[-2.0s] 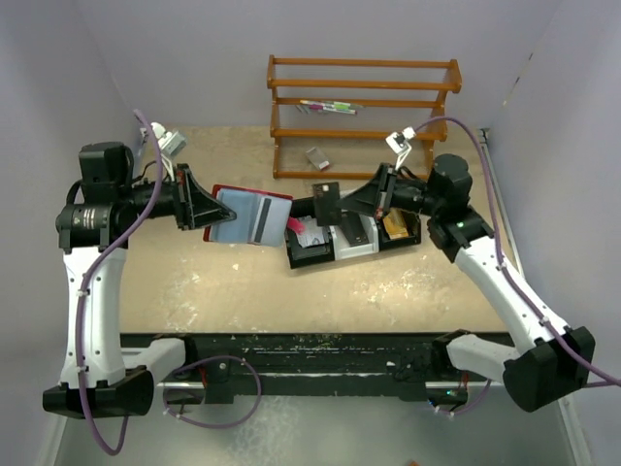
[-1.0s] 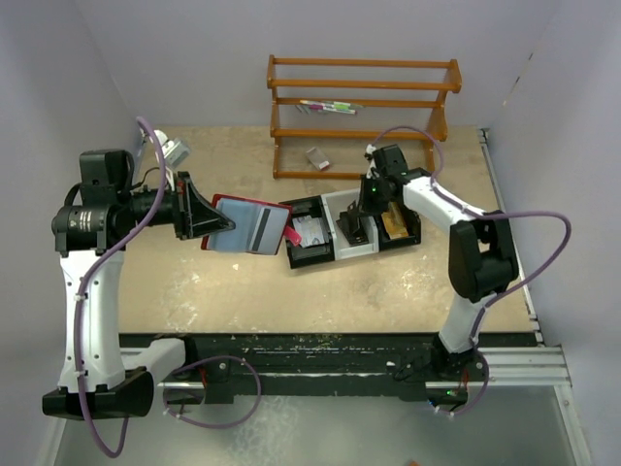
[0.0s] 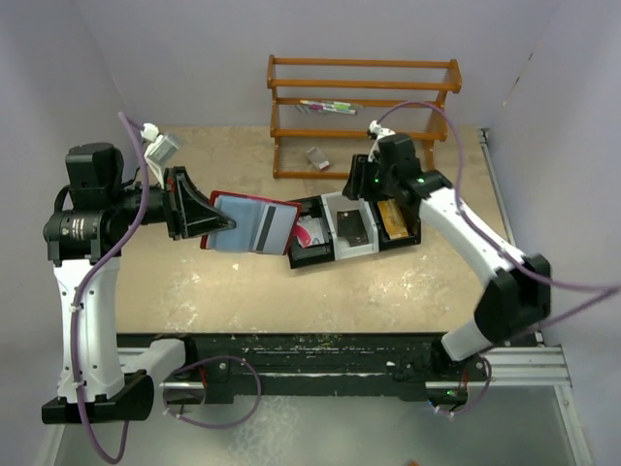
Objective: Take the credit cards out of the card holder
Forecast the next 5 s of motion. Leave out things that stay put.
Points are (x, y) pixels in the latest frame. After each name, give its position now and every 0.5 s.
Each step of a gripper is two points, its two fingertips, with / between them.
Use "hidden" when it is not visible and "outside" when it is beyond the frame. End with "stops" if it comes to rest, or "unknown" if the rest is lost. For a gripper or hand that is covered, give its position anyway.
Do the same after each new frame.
red card holder with blue sleeves: (250, 223) (253, 192) (253, 191) (250, 202) (253, 232) (240, 249) (229, 253) (231, 243) (238, 235) (241, 240) (252, 253)
white card with magnetic stripe: (273, 228) (276, 195) (277, 195) (272, 202) (262, 226) (251, 239) (242, 241) (243, 230) (247, 219) (240, 223) (245, 239)
robot's left gripper: (236, 219)/(236, 221) (237, 187)/(237, 188) (235, 187)/(235, 188) (235, 190)/(239, 202) (225, 206)/(236, 235) (229, 213)/(238, 239) (239, 228)/(239, 230) (237, 218)/(238, 219) (237, 205)/(237, 205) (235, 206)/(240, 216) (239, 231)/(241, 238)
robot's right gripper: (345, 192)/(361, 192) (316, 217)/(325, 206) (280, 216)/(283, 206) (274, 209)/(274, 209) (266, 226)/(266, 225) (260, 244)/(261, 244) (246, 248)/(247, 245) (262, 232)/(267, 217) (256, 225)/(255, 219) (247, 225)/(247, 225) (252, 238)/(252, 237)

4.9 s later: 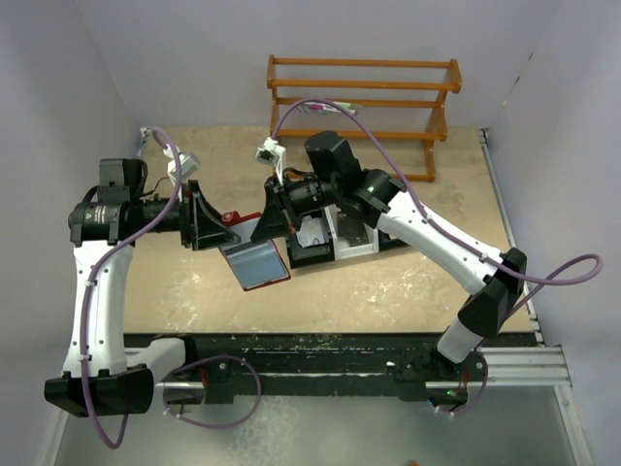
red card holder with blue sleeves: (252, 251) (252, 255) (251, 252) (250, 231) (250, 210) (250, 205) (249, 207) (249, 210) (247, 215) stops
white card with magnetic stripe: (245, 238) (244, 243) (242, 240) (242, 221) (243, 200) (243, 196) (241, 200) (239, 205) (240, 210) (242, 212) (244, 214)
robot's left gripper: (238, 228)/(241, 237) (242, 234)/(242, 239) (242, 233)/(242, 234) (239, 209)/(240, 209) (238, 187)/(238, 188) (238, 184)/(238, 184) (237, 190)/(238, 190) (239, 204)/(239, 205) stops
robot's right gripper: (252, 237)/(252, 236) (250, 241)/(250, 241) (251, 243)/(253, 233) (295, 202)/(300, 190) (253, 219)/(256, 214) (248, 212)/(247, 210) (247, 214)/(247, 214) (246, 215)/(246, 215) (250, 222)/(250, 222) (254, 222)/(253, 222) (251, 216)/(250, 216)

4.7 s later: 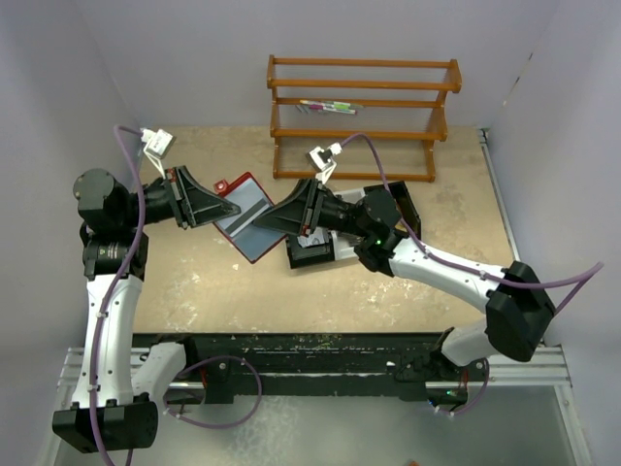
red card holder with blue sleeves: (249, 217) (249, 218) (249, 218) (248, 218) (249, 220) (247, 215) (240, 208) (234, 200) (230, 198) (232, 207) (233, 215)
white card with magnetic stripe: (243, 212) (244, 214) (246, 217) (247, 219) (248, 221) (250, 220) (268, 223) (286, 225) (300, 228) (305, 230) (309, 231)
robot's left gripper: (240, 206)/(240, 207) (239, 206)/(239, 207) (239, 206)/(239, 206) (239, 205)/(239, 206) (240, 206)/(240, 206) (239, 205)/(239, 205) (239, 205)/(239, 205) (238, 198)/(238, 198) (221, 189)/(222, 189) (225, 199)/(225, 200) (228, 204)/(229, 204)
robot's right gripper: (255, 219)/(253, 218) (248, 216)/(248, 216) (249, 217)/(249, 217) (256, 226)/(256, 226) (257, 229)/(257, 228) (256, 226)/(256, 226) (261, 232)/(261, 232) (279, 244)/(279, 244) (308, 220)/(308, 220) (318, 222)/(318, 222) (315, 229)/(315, 229)

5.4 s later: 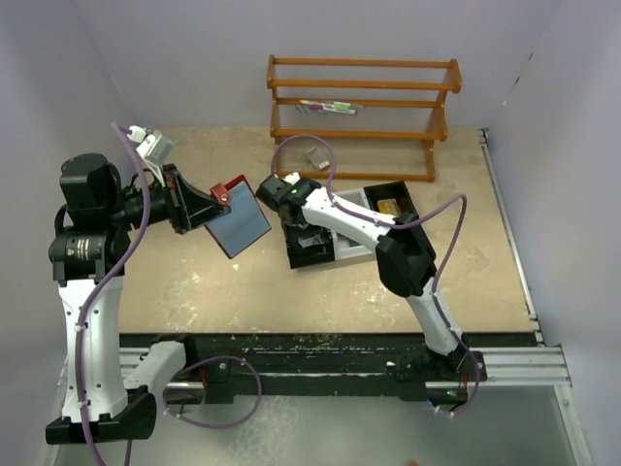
robot's right gripper: (315, 232)/(318, 231) (290, 227)/(316, 219) (289, 224)/(306, 209) (283, 264)/(276, 235) (278, 245)/(277, 240) (274, 249)/(274, 237) (273, 247)/(274, 240) (273, 251)/(275, 238) (268, 250)/(271, 239) (268, 240)/(273, 229) (255, 235)/(260, 224)

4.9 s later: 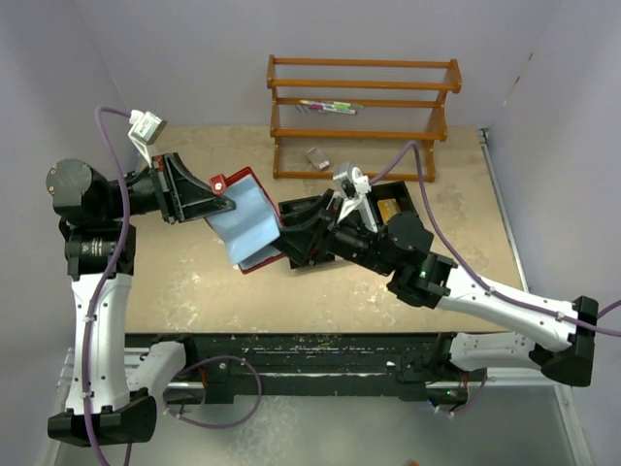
red card holder with blue sleeves: (246, 219) (245, 223) (244, 219) (243, 214) (241, 212) (244, 227) (263, 252) (265, 256) (264, 249) (266, 245) (265, 243)
robot's left gripper: (234, 201)/(234, 201) (235, 209)/(235, 210) (230, 201)/(235, 221) (214, 213)/(235, 251) (215, 219)/(238, 256) (191, 200)/(219, 224) (227, 209)/(242, 240) (239, 228)/(239, 259) (238, 224)/(242, 252) (243, 229)/(246, 252) (243, 233)/(247, 257)
robot's right gripper: (261, 234)/(266, 222) (242, 235)/(245, 230) (244, 215)/(245, 215) (247, 215)/(248, 214) (247, 215)/(247, 215) (241, 227)/(242, 226) (254, 261)/(255, 260) (259, 267)/(259, 266) (273, 255)/(274, 254) (271, 251)/(271, 251) (259, 242)/(259, 242)

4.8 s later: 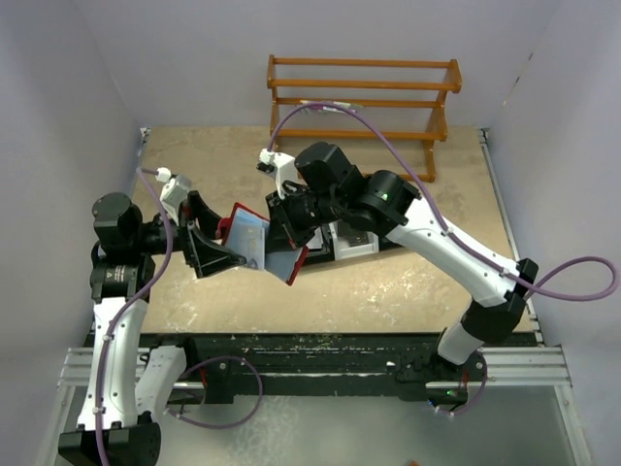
red card holder with blue sleeves: (264, 244) (266, 243) (267, 243) (265, 242) (261, 238) (260, 230) (257, 220) (254, 210) stops
robot's left gripper: (243, 232)/(246, 257) (242, 234)/(248, 254) (240, 229)/(245, 245) (243, 235)/(242, 248) (243, 240)/(243, 242) (244, 220)/(244, 220) (242, 208)/(242, 208) (241, 208)/(241, 209) (240, 209)/(240, 209) stops
robot's right gripper: (266, 247)/(267, 246) (256, 240)/(256, 240) (259, 240)/(260, 240) (262, 245)/(262, 244) (262, 243)/(263, 242) (302, 203)/(316, 192) (271, 222)/(276, 214) (264, 219)/(264, 216) (261, 221)/(261, 218) (258, 223)/(258, 221) (256, 226)/(256, 226)

